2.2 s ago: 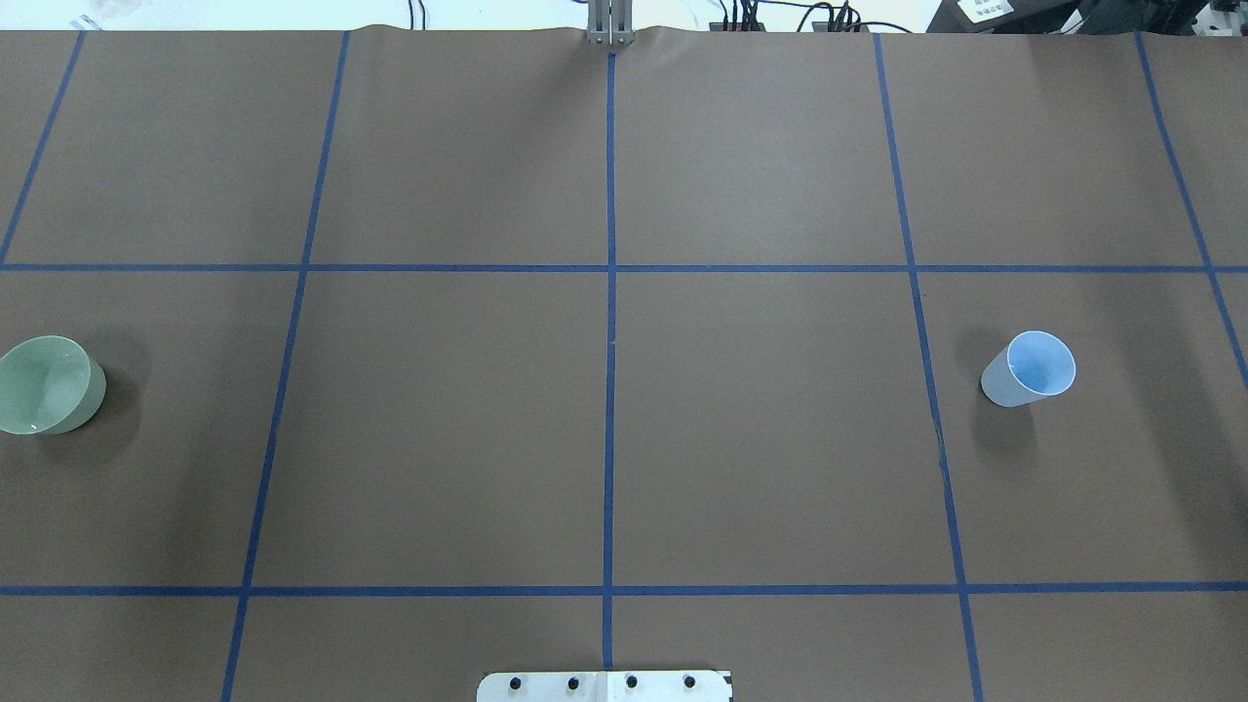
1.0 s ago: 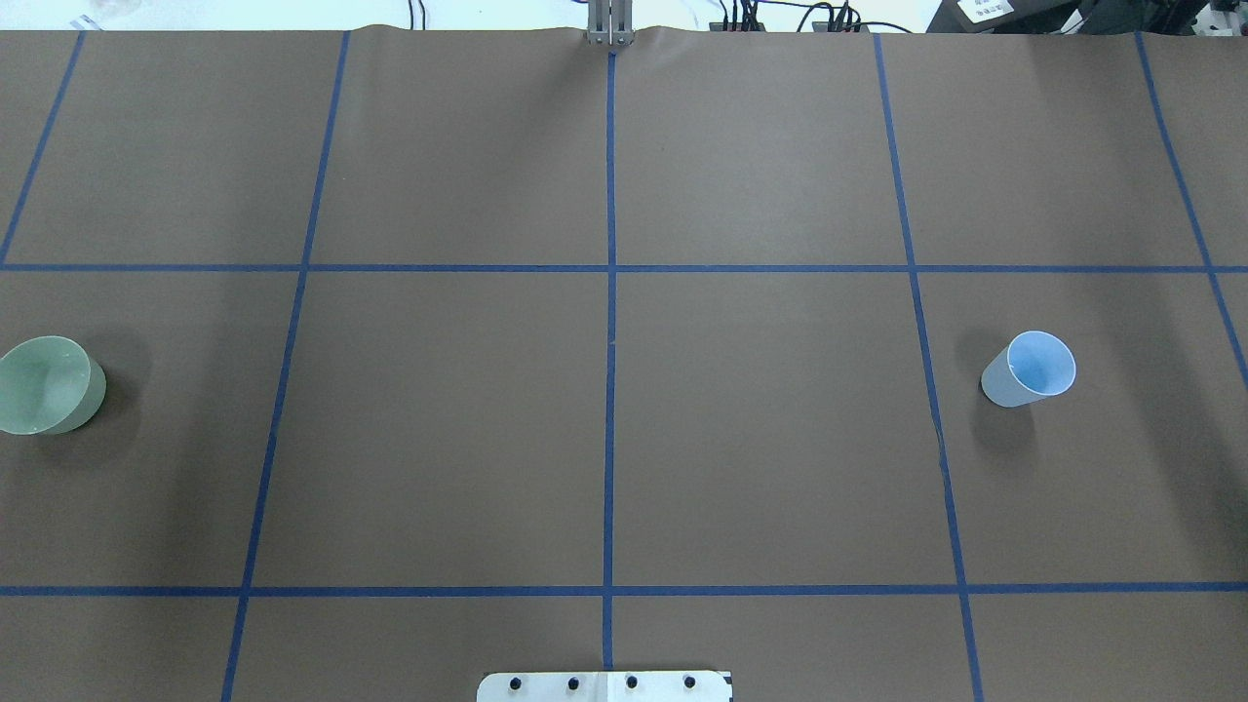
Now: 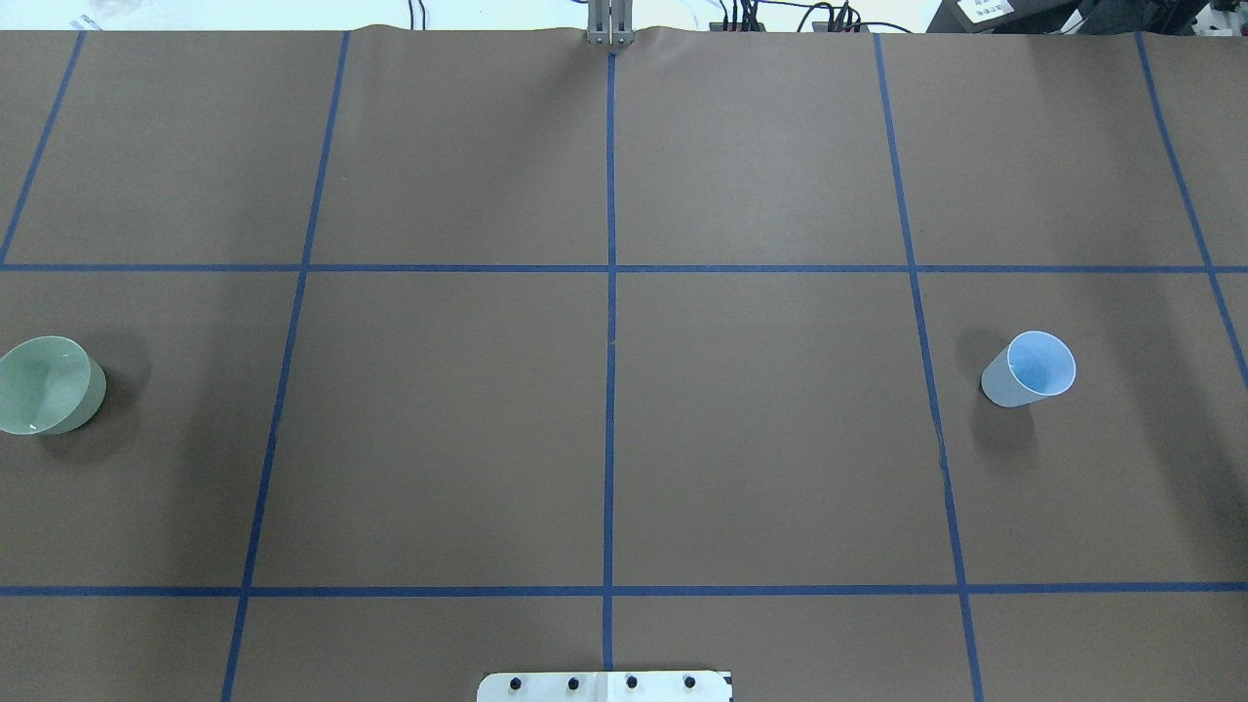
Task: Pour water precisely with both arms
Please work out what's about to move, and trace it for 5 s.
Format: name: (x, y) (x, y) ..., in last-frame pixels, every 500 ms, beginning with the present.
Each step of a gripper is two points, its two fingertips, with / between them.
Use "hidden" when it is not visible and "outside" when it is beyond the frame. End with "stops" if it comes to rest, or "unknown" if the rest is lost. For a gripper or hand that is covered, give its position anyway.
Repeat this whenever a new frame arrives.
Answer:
pale green bowl: (49, 386) (49, 386) (49, 386) (49, 386) (49, 386) (53, 384) (71, 372) (141, 326) (211, 279) (287, 258) (379, 258)
robot's left gripper: outside outside outside outside outside outside/(10, 372) (12, 377)/(13, 377) (73, 342)/(74, 342) (168, 266)/(168, 266) (230, 254)/(231, 254) (331, 259)/(332, 258)

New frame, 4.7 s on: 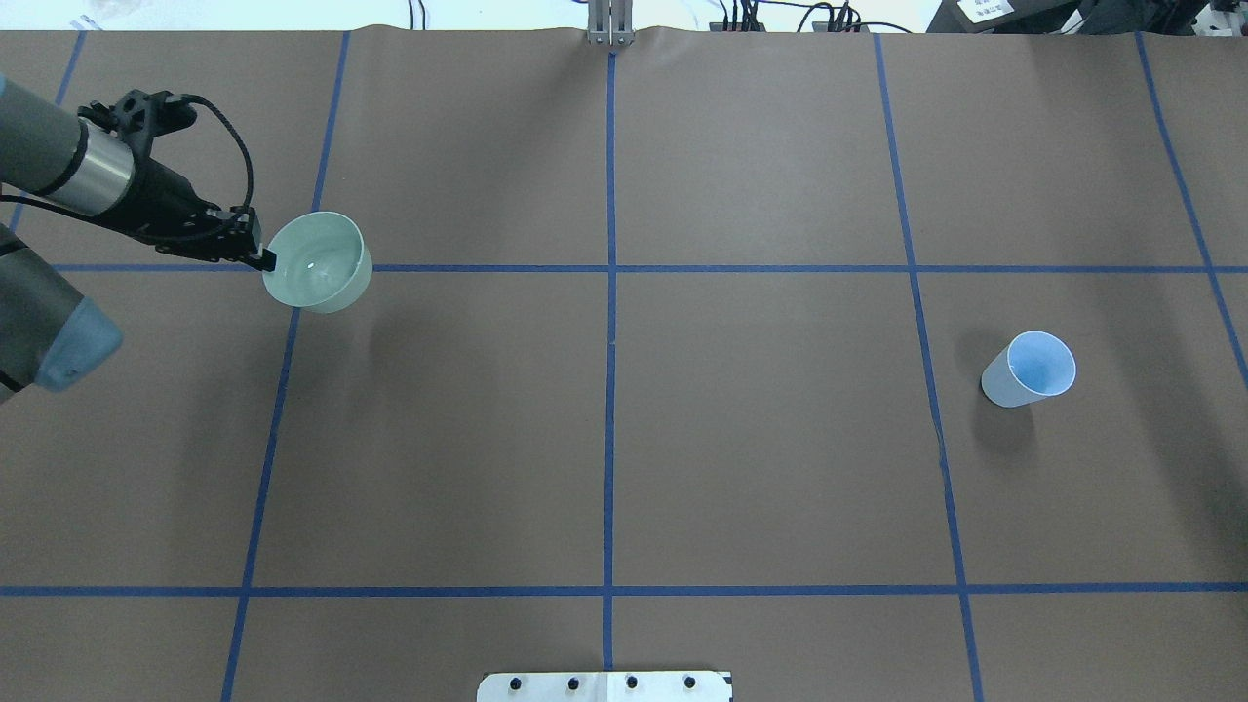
pale green bowl: (318, 261) (415, 256) (561, 306) (641, 346) (632, 349) (625, 353) stops
robot's left gripper: (269, 262)/(270, 262) (366, 257)/(367, 256) (508, 304)/(509, 303) (591, 345)/(592, 345) (584, 347)/(584, 347) (574, 354)/(575, 353) (560, 352)/(592, 349) (490, 310)/(565, 303) (297, 270)/(373, 280) (83, 217)/(158, 243) outside
robot's right gripper: outside outside outside outside outside outside outside outside (1220, 252)/outside (1142, 273)/(1221, 291) (1038, 309)/(1122, 338)

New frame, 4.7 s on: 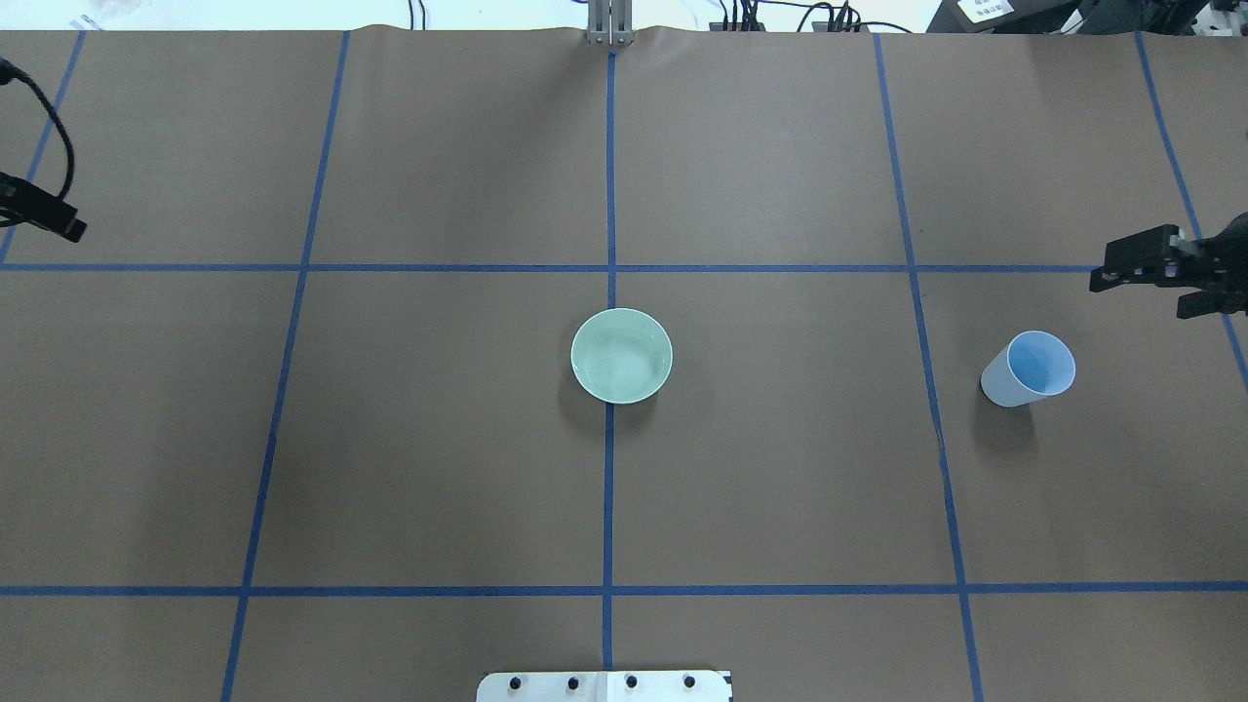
robot's left gripper: (2, 205)/(80, 233) outside outside outside stops
robot's right gripper: (1098, 284)/(1180, 308) (1023, 327)/(1110, 358) (1008, 357)/(1095, 392) (977, 360)/(1058, 394) (964, 372)/(1040, 409) (972, 385)/(1045, 425) (991, 366)/(1060, 410) (995, 350)/(1062, 395) (991, 341)/(1054, 387) (1004, 342)/(1067, 388) (1025, 344)/(1076, 381)

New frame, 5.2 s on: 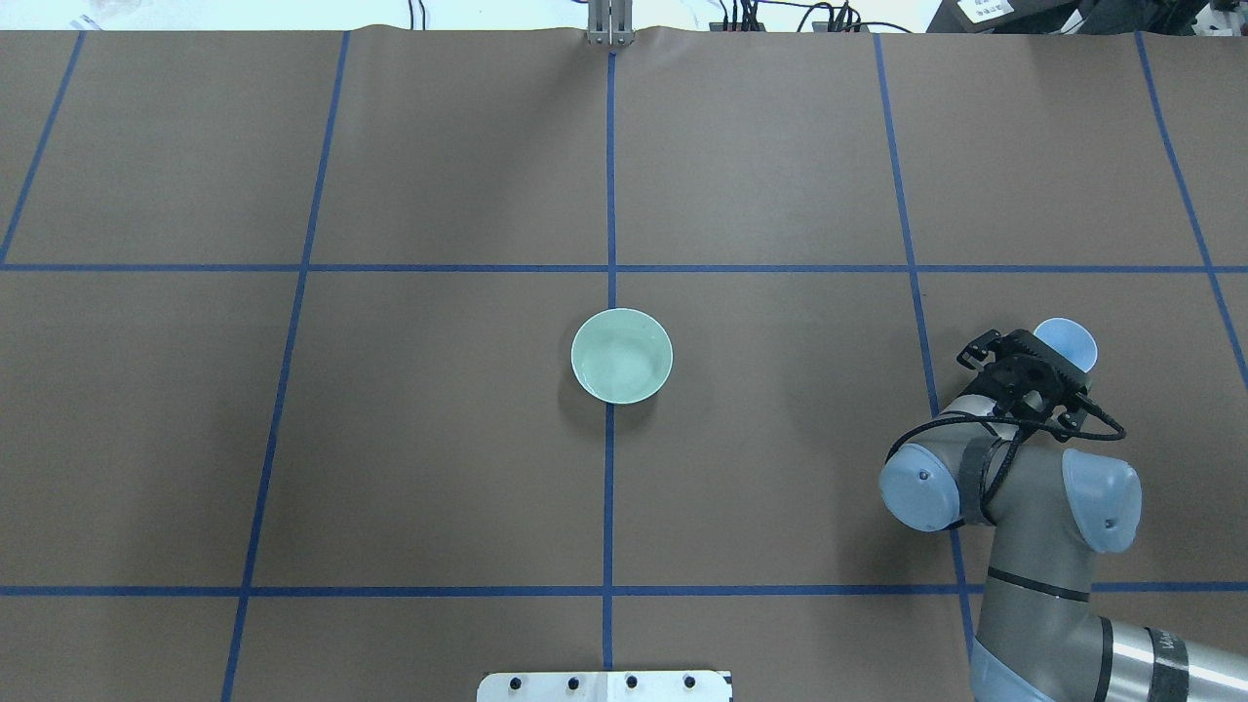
light blue cup: (1051, 355) (1059, 324) (1061, 297) (1005, 275) (947, 257) (869, 274) (789, 342) (734, 374) (690, 388) (677, 389) (674, 396)
robot's right gripper: (1028, 339)/(1076, 374) (1033, 311)/(1083, 346) (1031, 285)/(1087, 317) (973, 265)/(1034, 287) (913, 258)/(977, 269) (826, 287)/(889, 279) (752, 364)/(806, 339) (700, 423)/(747, 386) (671, 430)/(716, 390) (667, 419)/(711, 380) (658, 414)/(702, 377)

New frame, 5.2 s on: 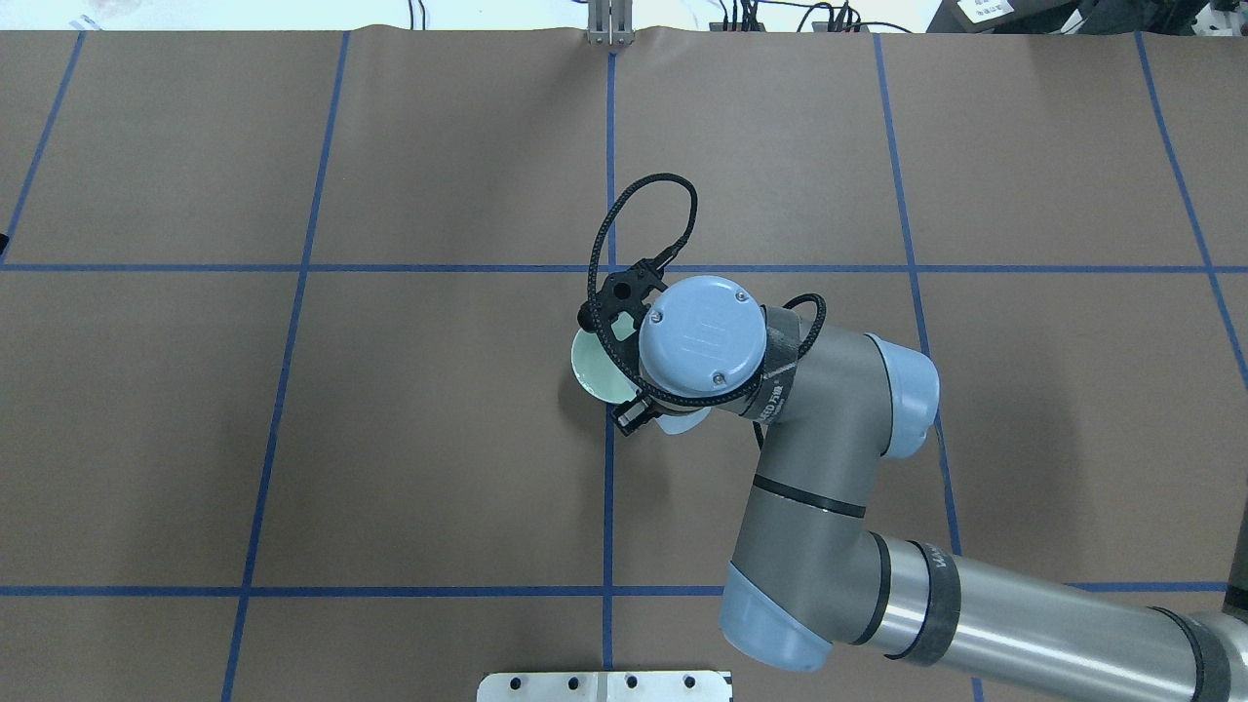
light blue cup: (673, 400) (667, 405) (654, 404) hidden hidden (634, 378) hidden hidden (663, 300) (743, 227) hidden
robot's right gripper: (646, 410)/(691, 374) (643, 419)/(690, 383) (629, 419)/(677, 384) (628, 418)/(677, 384) (615, 410)/(667, 376) (606, 407)/(659, 373) (619, 388)/(673, 352) (623, 354)/(674, 322) (633, 311)/(692, 292) (709, 221)/(771, 227) (846, 170)/(903, 191)

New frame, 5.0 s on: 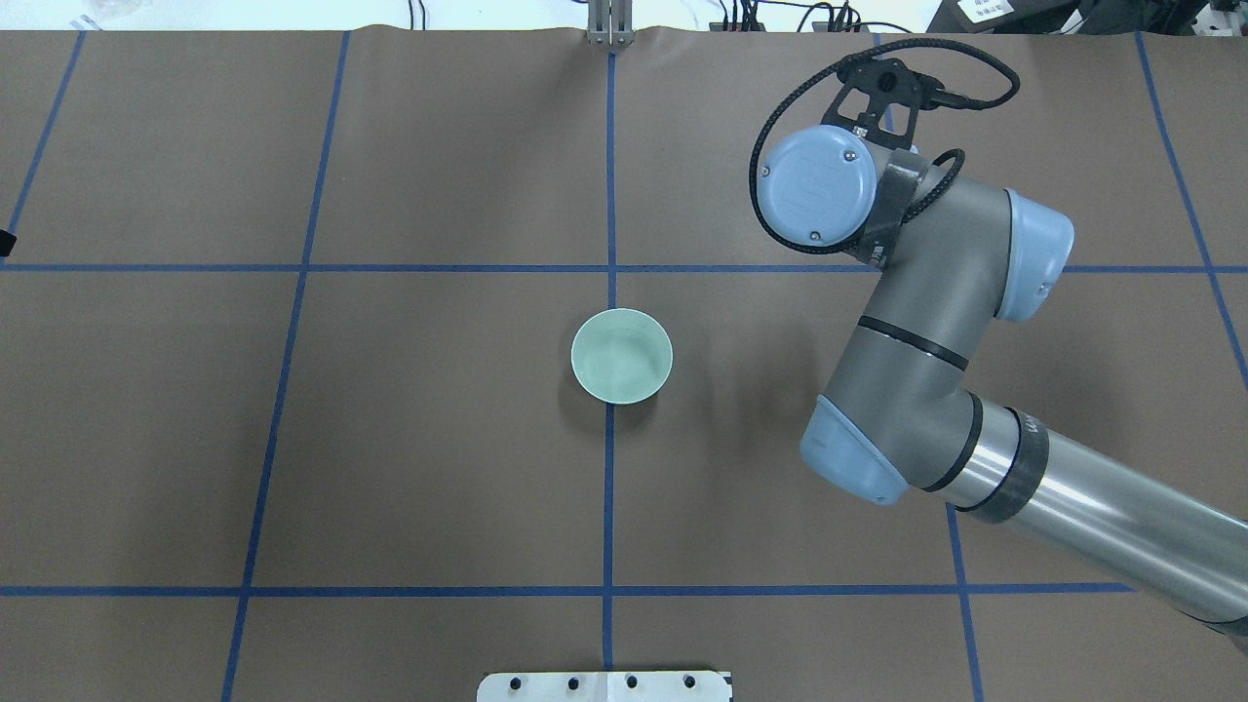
light blue cup: hidden (981, 185) hidden hidden hidden (1059, 306) (1059, 312) (1059, 314) hidden hidden (1059, 314)
robot's right gripper: (836, 171)/(893, 191) (958, 184)/(1011, 213) (1026, 225)/(1073, 260) (1051, 273)/(1098, 305) (1040, 287)/(1094, 325) (1033, 278)/(1094, 321) (1039, 290)/(1100, 336) (1022, 318)/(1086, 367) (1001, 308)/(1069, 360) (1025, 245)/(1110, 288) (1069, 186)/(1175, 203)

